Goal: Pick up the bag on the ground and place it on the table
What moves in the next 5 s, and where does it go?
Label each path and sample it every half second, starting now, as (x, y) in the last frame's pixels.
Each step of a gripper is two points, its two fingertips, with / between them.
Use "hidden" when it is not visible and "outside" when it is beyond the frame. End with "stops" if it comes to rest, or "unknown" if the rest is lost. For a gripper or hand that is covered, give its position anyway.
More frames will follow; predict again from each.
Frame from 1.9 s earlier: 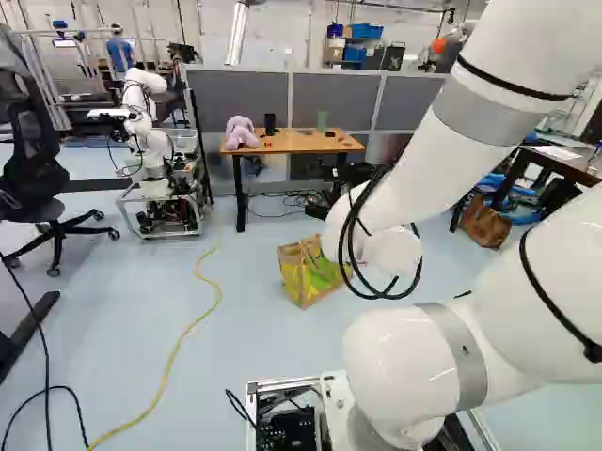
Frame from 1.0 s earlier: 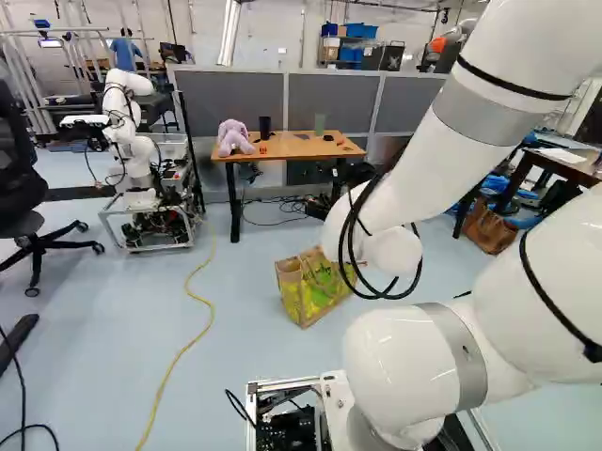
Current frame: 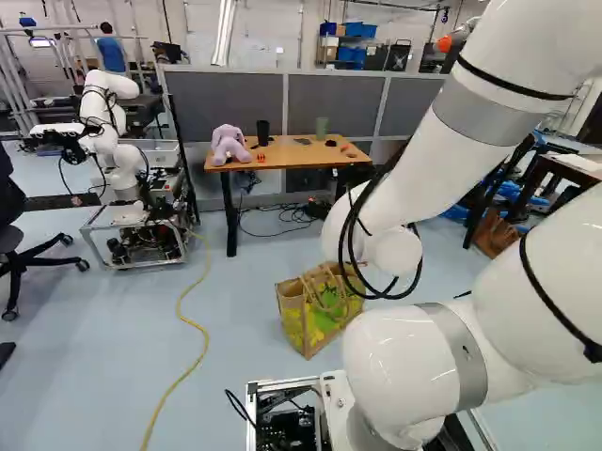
tan tote bag with yellow-green print: (321, 308) (323, 318) (325, 326) stops
robot's right gripper: (312, 204)/(353, 202) (312, 204)/(353, 202) (312, 204)/(353, 202) (312, 202)/(352, 201) (312, 208)/(350, 208) (311, 221)/(348, 222) (310, 238)/(345, 240) (307, 252)/(342, 256) (308, 258)/(342, 263) (308, 263)/(341, 268) (307, 270)/(340, 275)

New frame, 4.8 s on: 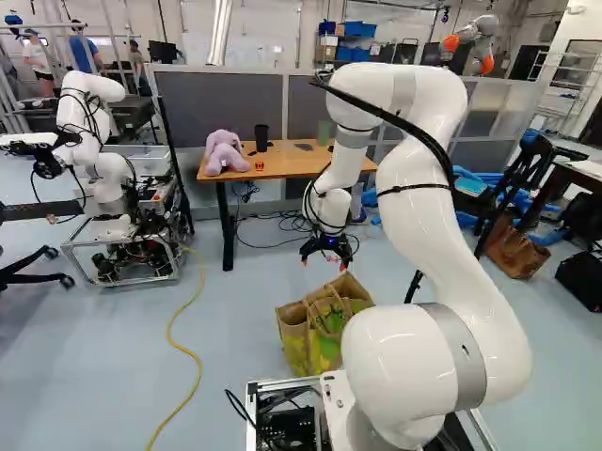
robot's right gripper: (307, 267)/(340, 272) (307, 272)/(339, 280) (308, 275)/(337, 289) (309, 279)/(334, 298) (311, 283)/(329, 306) (312, 288)/(327, 312) (311, 293)/(326, 317) (311, 298)/(325, 322) (310, 302)/(324, 326) (313, 309)/(321, 322) (316, 315)/(317, 317)

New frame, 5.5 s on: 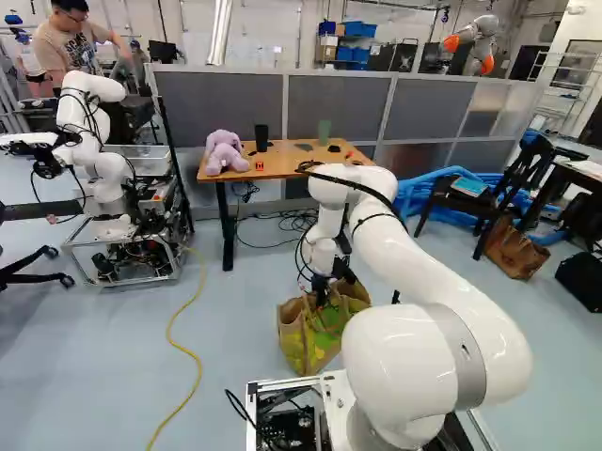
tan tote bag with yellow-green print: (324, 323) (324, 319) (324, 314) (325, 310) (326, 304) (327, 298) (328, 292) (329, 285) (329, 278) (329, 270) (328, 263)
robot's right gripper: (317, 311)/(318, 313) (317, 306)/(318, 308) (318, 301)/(319, 303) (319, 296)/(320, 298) (319, 290)/(321, 292) (320, 284)/(321, 287) (321, 278)/(322, 281) (322, 272)/(323, 275) (323, 266)/(325, 268) (323, 259)/(326, 261) (324, 252)/(327, 253)

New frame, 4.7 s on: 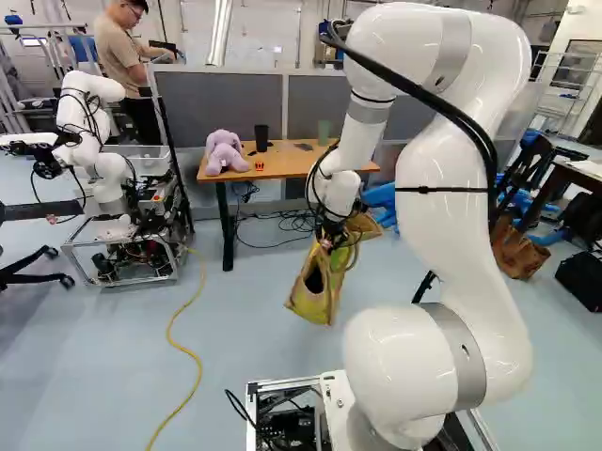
tan tote bag with yellow-green print: (328, 267) (329, 260) (329, 254) (329, 247) (328, 243) (326, 239) (324, 232) (324, 224) (326, 216) (328, 209) (331, 202)
robot's right gripper: (324, 256)/(327, 258) (325, 249)/(328, 250) (326, 242)/(329, 242) (326, 233)/(329, 234) (325, 228)/(329, 229) (324, 223)/(328, 224) (323, 216)/(327, 217) (323, 208)/(327, 209) (324, 199)/(327, 200) (325, 192)/(329, 193) (327, 185)/(331, 186)

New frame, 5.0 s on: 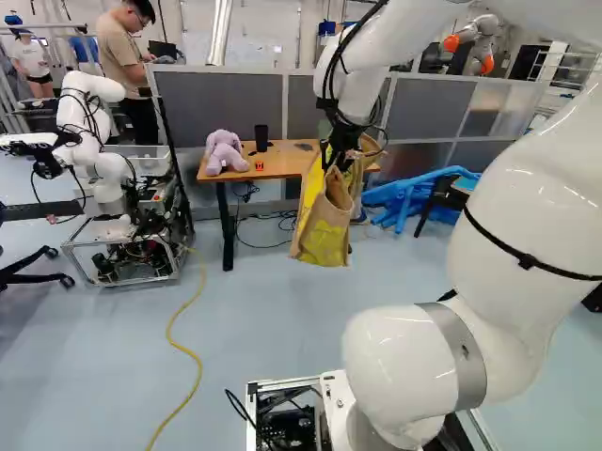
tan tote bag with yellow-green print: (331, 202) (335, 195) (339, 188) (344, 180) (351, 171) (356, 161) (362, 151) (364, 139) (365, 127) stops
robot's right gripper: (327, 185)/(331, 186) (330, 178)/(334, 178) (334, 170)/(338, 170) (338, 161)/(342, 161) (344, 152)/(348, 152) (351, 144)/(355, 143) (355, 132)/(359, 131) (356, 118)/(360, 117) (357, 106)/(362, 105) stops

